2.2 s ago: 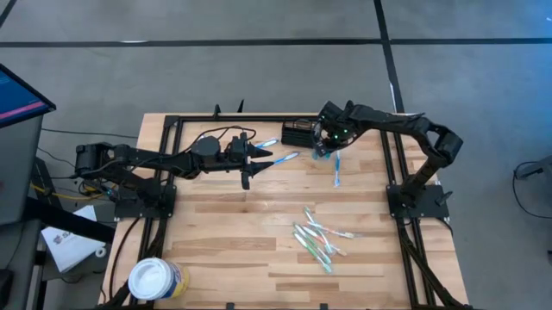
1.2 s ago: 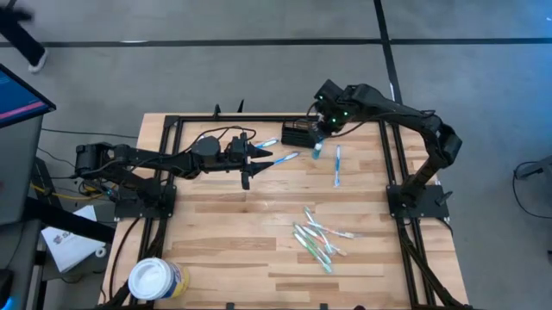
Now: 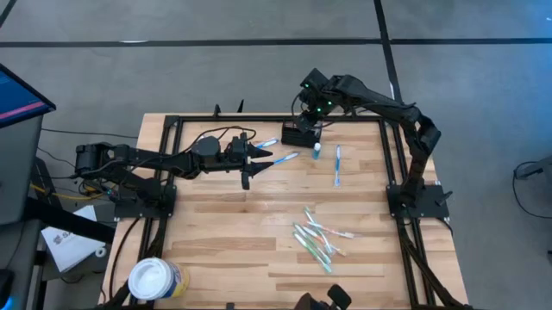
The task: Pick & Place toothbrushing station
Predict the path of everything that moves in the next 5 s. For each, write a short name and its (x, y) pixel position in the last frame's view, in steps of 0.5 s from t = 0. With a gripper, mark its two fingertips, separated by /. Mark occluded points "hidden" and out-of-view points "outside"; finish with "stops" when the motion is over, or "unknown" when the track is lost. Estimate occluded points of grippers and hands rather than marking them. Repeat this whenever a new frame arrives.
robot's right gripper: (305, 122)/(308, 120) (304, 122)/(307, 120) (302, 123)/(305, 120) (299, 131)/(302, 128) (298, 132)/(300, 130) stops

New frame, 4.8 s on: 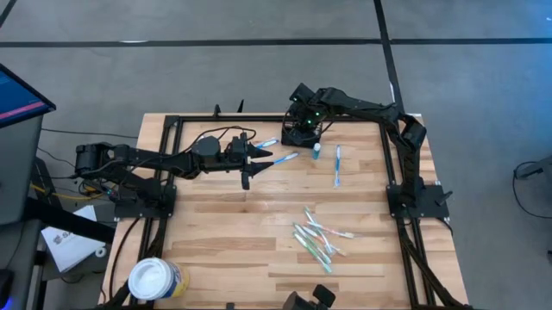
robot's right gripper: (297, 135)/(300, 132) (297, 136)/(301, 132) (300, 135)/(300, 134) (299, 135)/(300, 133) (301, 136)/(302, 134) (303, 132)/(304, 130) (306, 133)/(307, 132) (312, 150)/(313, 148) (323, 153)/(324, 152) (324, 150)/(327, 148) (318, 150)/(324, 145)

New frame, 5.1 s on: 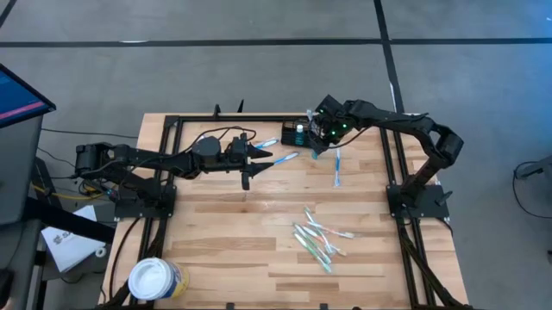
small blue mouthwash bottle: (317, 152) (317, 152) hidden hidden hidden hidden hidden (308, 129) (308, 127) (306, 126) (301, 125)
robot's right gripper: (316, 149)/(323, 144) (315, 148)/(322, 143) (314, 153)/(321, 148) (312, 152)/(318, 148) (313, 152)/(317, 150) (316, 154)/(319, 151) (311, 146)/(314, 143) (313, 132)/(315, 128) (313, 128)/(313, 124) (310, 125)/(310, 121) (301, 125)/(301, 120)

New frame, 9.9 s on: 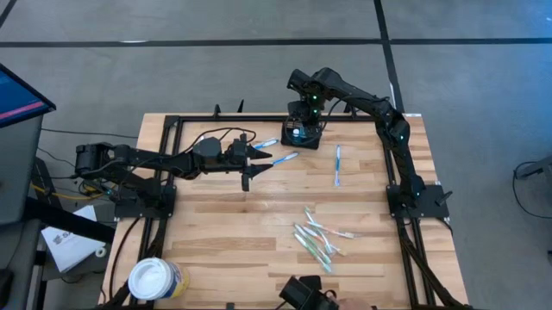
robot's right gripper: (305, 131)/(305, 126) (306, 130)/(305, 125) (306, 130)/(305, 124) (305, 128)/(305, 123) (305, 124)/(305, 119) (309, 124)/(310, 120) (307, 139)/(307, 136) (333, 168)/(333, 165) (339, 176)/(339, 173) (341, 176)/(341, 176) (340, 172)/(340, 172)

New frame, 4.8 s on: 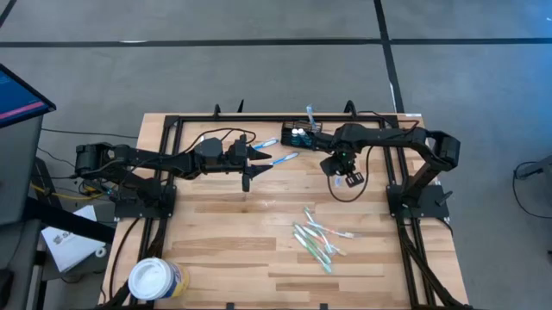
wrapped blue toothbrush: (337, 166) (337, 166) (337, 166) (337, 166) hidden hidden hidden (318, 139) (317, 126) (317, 117) (319, 112)
robot's right gripper: (343, 172)/(342, 172) (339, 175)/(339, 175) (339, 178)/(336, 173) (340, 180)/(334, 175) (339, 180)/(336, 178) (330, 175)/(330, 175) (314, 161)/(314, 161) (313, 137)/(313, 137) (314, 120)/(314, 120) (316, 109)/(316, 109) (318, 105)/(318, 105)

